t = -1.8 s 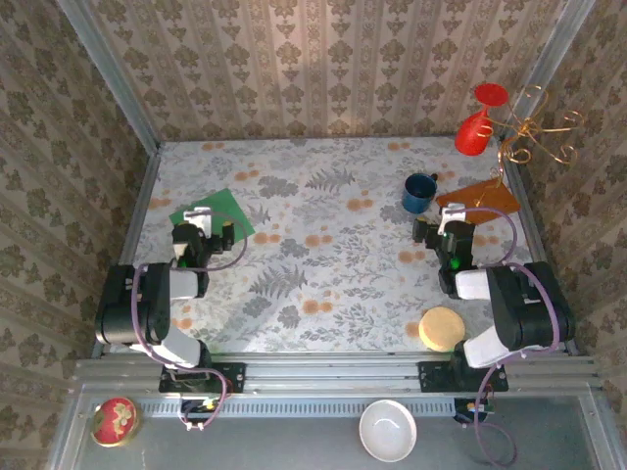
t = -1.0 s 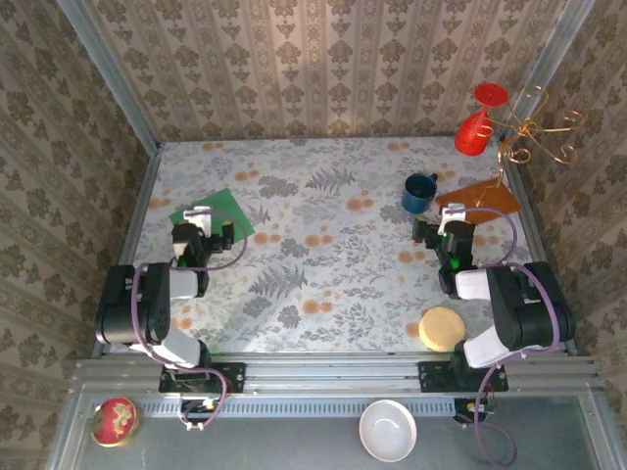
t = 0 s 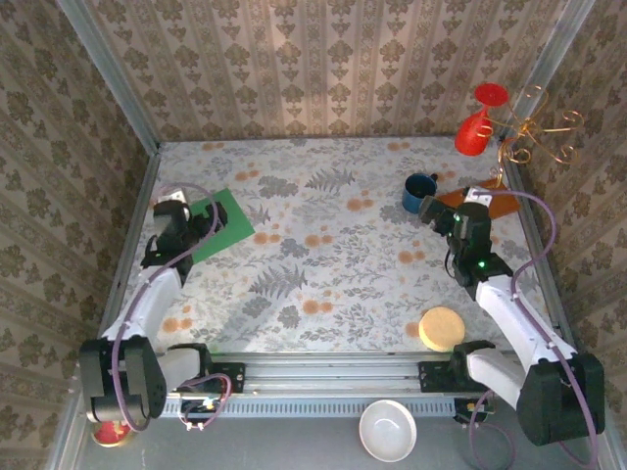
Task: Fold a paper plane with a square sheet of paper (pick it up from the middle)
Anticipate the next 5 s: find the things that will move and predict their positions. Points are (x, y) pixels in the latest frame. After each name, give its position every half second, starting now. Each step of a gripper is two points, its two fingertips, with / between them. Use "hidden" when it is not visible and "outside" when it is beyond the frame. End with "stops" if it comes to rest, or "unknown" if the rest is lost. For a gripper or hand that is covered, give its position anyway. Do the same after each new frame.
green square paper: (211, 225) (211, 225) (215, 225) (281, 244) (294, 257) (304, 268) (304, 268) (304, 268) (301, 265) (298, 264) (305, 254)
robot's left gripper: (185, 221)/(216, 208) (210, 233)/(235, 219) (218, 232)/(239, 219) (282, 253)/(304, 247) (299, 274)/(321, 268) (279, 269)/(301, 256) (283, 269)/(306, 257) (282, 271)/(305, 259) (284, 270)/(306, 256) (284, 271)/(303, 259) (281, 269)/(291, 264)
robot's right gripper: (434, 200)/(468, 213) (350, 204)/(381, 208) (333, 203)/(361, 209) (337, 210)/(364, 217) (355, 222)/(378, 230) (330, 248)/(343, 252) (326, 260)/(339, 263) (326, 262)/(338, 265) (320, 264)/(330, 266) (309, 266)/(318, 269) (321, 250)/(330, 253)

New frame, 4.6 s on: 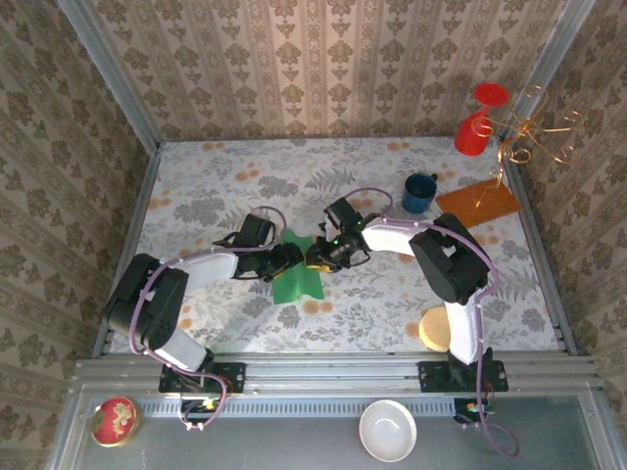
green square paper: (297, 264) (307, 251) (317, 238) (323, 232) (323, 237) (322, 239) (323, 243) (328, 251) (332, 259) (327, 266) (321, 270)
robot's left gripper: (284, 271)/(301, 261) (282, 265)/(290, 260) (304, 228)/(309, 224) (319, 234)/(324, 230) (320, 235)/(324, 232) (315, 240)/(319, 236) (315, 244)/(319, 240) (307, 260)/(318, 251) (278, 260)/(296, 245) (279, 262)/(300, 251) (281, 264)/(304, 254)
robot's right gripper: (308, 266)/(317, 269) (327, 236)/(336, 241) (340, 215)/(353, 224) (335, 231)/(346, 239) (325, 240)/(335, 249) (327, 239)/(336, 247) (333, 243)/(335, 245) (336, 248)/(337, 248) (318, 249)/(319, 249) (312, 252)/(313, 253) (313, 259)/(313, 259)

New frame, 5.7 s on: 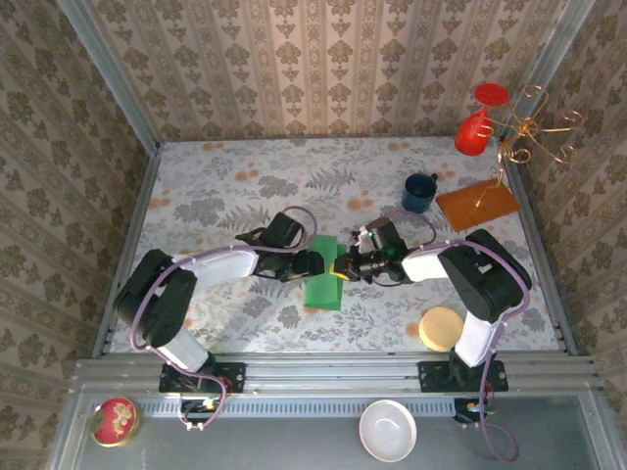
robot's left gripper: (302, 275)/(321, 271) (308, 278)/(319, 275) (307, 279)/(318, 277) (307, 280)/(319, 280) (306, 281)/(320, 281) (306, 281)/(320, 281) (306, 281)/(320, 281) (306, 281)/(320, 281) (306, 282)/(320, 281) (292, 259)/(309, 257) (316, 263)/(322, 262)
robot's right gripper: (332, 269)/(332, 270) (334, 271)/(335, 272) (349, 261)/(358, 266) (356, 257)/(365, 262) (353, 256)/(362, 261) (351, 255)/(359, 260) (342, 267)/(346, 269) (338, 276)/(339, 277) stops

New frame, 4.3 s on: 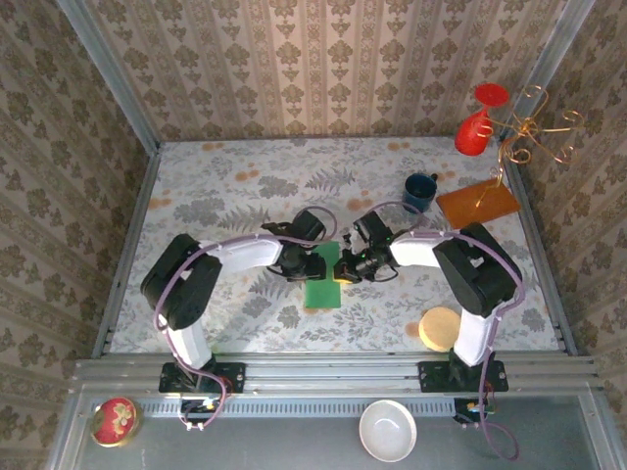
robot's left gripper: (304, 277)/(319, 276) (306, 249)/(315, 247) (323, 267)/(326, 266) (322, 280)/(324, 280) (321, 281)/(322, 280) (297, 282)/(299, 282) (318, 272)/(320, 272) (307, 272)/(308, 272) (315, 265)/(317, 264) (307, 263)/(308, 262) (314, 258)/(315, 258)

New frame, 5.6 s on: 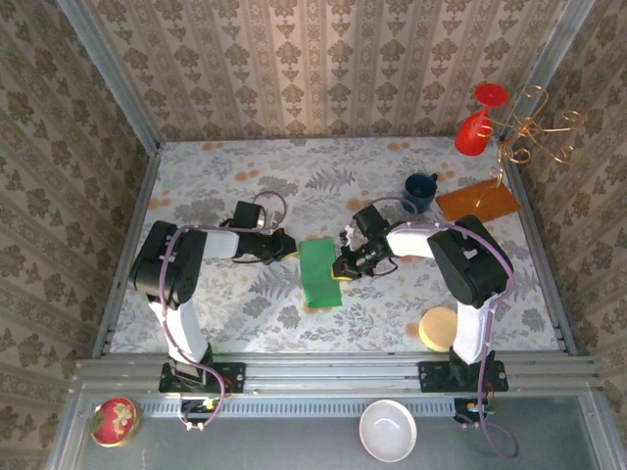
green square paper: (319, 272) (319, 272) (320, 272) (320, 271) (322, 267) (322, 265) (322, 265) (322, 265) (322, 265) (322, 264) (323, 258)
robot's left gripper: (297, 251)/(298, 250) (321, 246)/(322, 246) (297, 242)/(298, 241) (296, 234)/(298, 233) (320, 269)/(322, 268) (305, 282)/(307, 281) (314, 272)/(315, 271) (302, 292)/(303, 292) (314, 282)/(315, 281) (299, 300)/(300, 300) (294, 270)/(302, 267)
robot's right gripper: (338, 280)/(338, 280) (338, 280)/(338, 280) (338, 280)/(338, 280) (337, 278)/(337, 278) (338, 270)/(339, 270) (338, 271)/(339, 271) (339, 271)/(339, 272) (339, 272)/(340, 272) (339, 272)/(340, 272) (338, 271)/(339, 271) (337, 260)/(340, 260)

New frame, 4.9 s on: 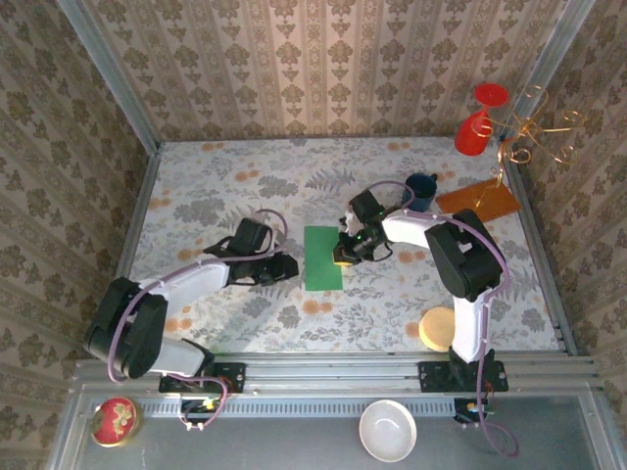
robot's left gripper: (291, 275)/(298, 273) (308, 248)/(317, 243) (306, 248)/(316, 242) (304, 249)/(314, 243) (305, 249)/(314, 243) (305, 249)/(314, 243) (304, 248)/(312, 244) (309, 248)/(315, 245) stops
robot's right gripper: (337, 261)/(338, 262) (347, 260)/(361, 266) (349, 269)/(362, 276) (342, 277)/(351, 282) (338, 276)/(343, 279) (341, 278)/(343, 279) (344, 276)/(344, 277) (337, 273)/(337, 274) (322, 263)/(323, 263) (321, 258)/(322, 259) (320, 257)/(320, 258)

